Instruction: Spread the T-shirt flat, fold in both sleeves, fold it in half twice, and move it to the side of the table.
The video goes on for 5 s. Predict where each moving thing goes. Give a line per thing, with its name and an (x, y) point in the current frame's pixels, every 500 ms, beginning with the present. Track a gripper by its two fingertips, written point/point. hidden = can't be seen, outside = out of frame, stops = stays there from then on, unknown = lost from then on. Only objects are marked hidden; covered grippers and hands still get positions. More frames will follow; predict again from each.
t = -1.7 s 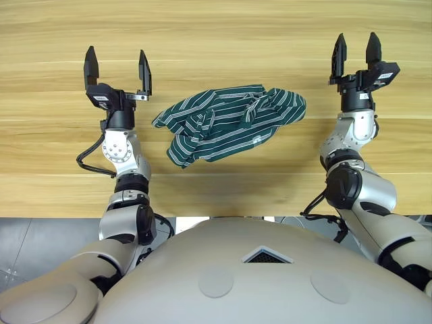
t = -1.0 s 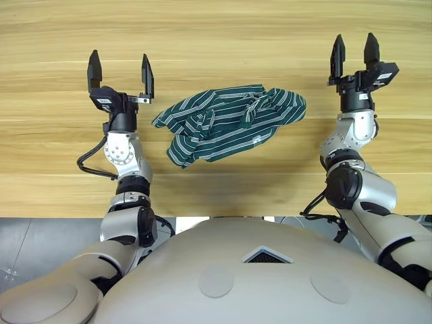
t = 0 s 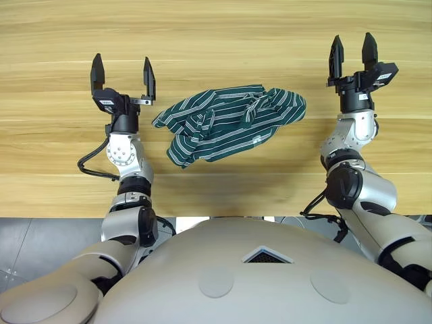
green striped T-shirt: (227, 122) (227, 122) (227, 122) (227, 122) (227, 122) (227, 122) (227, 122) (227, 122) (227, 121) (224, 108) (221, 94)
left gripper: (99, 53)/(146, 57) (137, 90)/(177, 103) (176, 126)/(208, 150) (180, 132)/(209, 156) (183, 132)/(202, 146) (184, 135)/(194, 142) (183, 138)/(187, 140) (185, 138)/(190, 141) (187, 139)/(191, 142) (168, 105)/(173, 108) (146, 66)/(151, 69)
right gripper: (337, 35)/(368, 32) (322, 51)/(348, 38) (306, 68)/(327, 45) (298, 77)/(317, 51) (293, 85)/(310, 59) (293, 94)/(306, 68) (295, 102)/(303, 77) (288, 110)/(295, 88) (282, 110)/(288, 96) (295, 87)/(298, 82) (311, 73)/(313, 66)

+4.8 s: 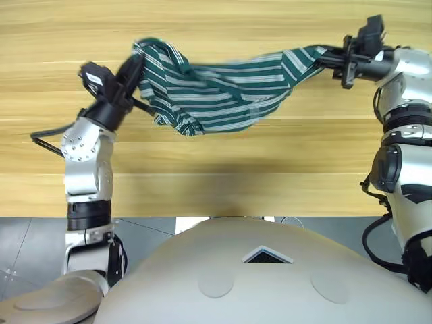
green striped T-shirt: (219, 90) (224, 100) (229, 111) (230, 112) (232, 112) (232, 112) (232, 112) (232, 112) (232, 111) hidden hidden
left gripper: (138, 52)/(144, 55) (157, 87)/(162, 90) (175, 122)/(180, 125) (176, 128)/(181, 131) (174, 127)/(178, 130) (174, 127)/(179, 129) (176, 126)/(181, 129) (178, 126)/(183, 128) (178, 124)/(182, 126) outside outside
right gripper: (314, 61)/(316, 54) (306, 89)/(308, 84) (297, 117)/(299, 114) (301, 130)/(306, 116) (303, 137)/(311, 114) (292, 137)/(290, 116) (288, 134)/(282, 121) (285, 125)/(281, 120) (286, 115)/(284, 110) outside outside

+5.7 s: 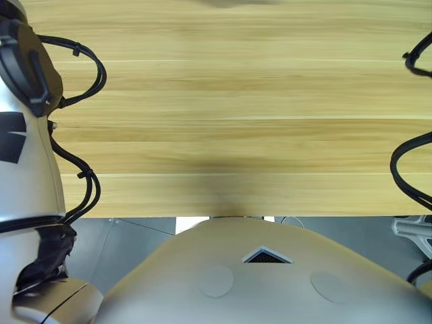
green striped T-shirt: hidden (231, 20) (232, 69) (234, 118) (232, 119) (233, 119) (234, 116) (234, 115) (234, 115) (235, 115) (238, 113)
left gripper: outside (140, 6)/(145, 11) (156, 87)/(159, 92) (173, 160)/(172, 171) (144, 150)/(148, 167) (132, 154)/(144, 162) (138, 149)/(152, 147) (145, 143)/(159, 140) (153, 146)/(163, 145) (167, 147)/(172, 147) (188, 140)/(193, 143)
right gripper: outside (324, 0)/(326, 0) (320, 80)/(321, 78) (314, 163)/(313, 154) (292, 130)/(289, 114) (244, 108)/(244, 93) (221, 105)/(225, 91) (220, 102)/(225, 88) (220, 100)/(226, 86) (220, 98)/(225, 84) (218, 94)/(223, 80)

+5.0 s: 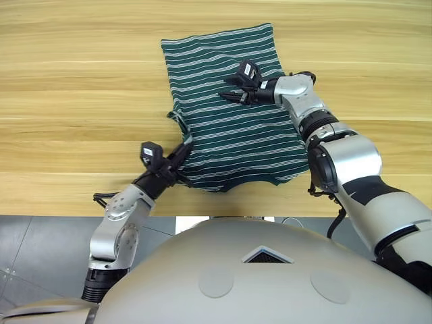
left gripper: (188, 140)/(193, 143) (212, 146)/(218, 150) (218, 121)/(229, 133) (217, 95)/(232, 112) (213, 106)/(226, 120) (215, 106)/(228, 121) (217, 106)/(230, 120) (219, 106)/(231, 120) (212, 85)/(227, 101) (195, 68)/(213, 87) (186, 101)/(198, 122)
right gripper: (218, 94)/(223, 80) (217, 87)/(223, 73) (247, 82)/(256, 69) (298, 95)/(310, 87) (318, 130)/(327, 128) (313, 122)/(322, 121) (301, 121)/(307, 120) (283, 127)/(289, 124) (284, 115)/(294, 107) (303, 97)/(314, 79) (297, 121)/(299, 99)

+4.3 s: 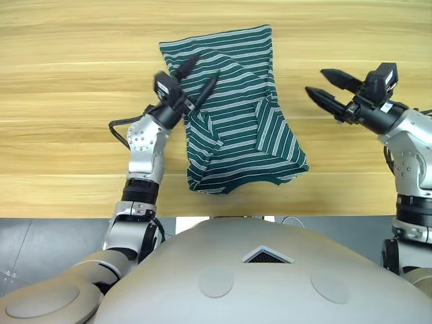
green striped T-shirt: (233, 111) (233, 112) (232, 112) (233, 113) (234, 115) (235, 117) (236, 125) (241, 139) (236, 108) (227, 109) (218, 110)
left gripper: (199, 55)/(219, 73) (190, 88)/(204, 108) (181, 121)/(189, 142) (183, 144)/(185, 167) (202, 152)/(198, 175) (206, 170)/(204, 180) (203, 180)/(202, 185) (193, 164)/(193, 171) (176, 89)/(181, 95) (142, 71)/(163, 77) (109, 53)/(146, 59)
right gripper: (305, 87)/(320, 71) (299, 111)/(305, 91) (294, 135)/(290, 111) (290, 153)/(282, 132) (290, 162)/(287, 155) (288, 166)/(285, 161) (294, 173)/(291, 167) (314, 172)/(311, 166) (288, 85)/(288, 77) (249, 107)/(251, 91) (210, 128)/(214, 105)

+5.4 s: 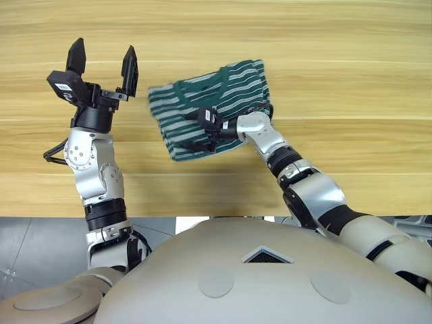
green striped T-shirt: (211, 111) (244, 119) (248, 119) (229, 118) (227, 120) (227, 124) (228, 129) (229, 134) (233, 136) (236, 138) (237, 137)
left gripper: (82, 38)/(132, 45) (94, 35)/(145, 46) (105, 36)/(156, 49) (129, 60)/(171, 89) (157, 98)/(173, 135) (175, 125)/(176, 153) (187, 144)/(187, 159) (200, 163)/(198, 165) (200, 148)/(199, 152) (200, 133)/(200, 138) (193, 113)/(200, 120)
right gripper: (179, 145)/(184, 116) (236, 143)/(243, 116) (252, 136)/(258, 109) (252, 131)/(257, 97) (265, 153)/(269, 119) (264, 165)/(265, 140) (262, 164)/(261, 149) (261, 162)/(257, 157) (264, 152)/(262, 147) (268, 141)/(268, 136) (268, 132)/(269, 113)

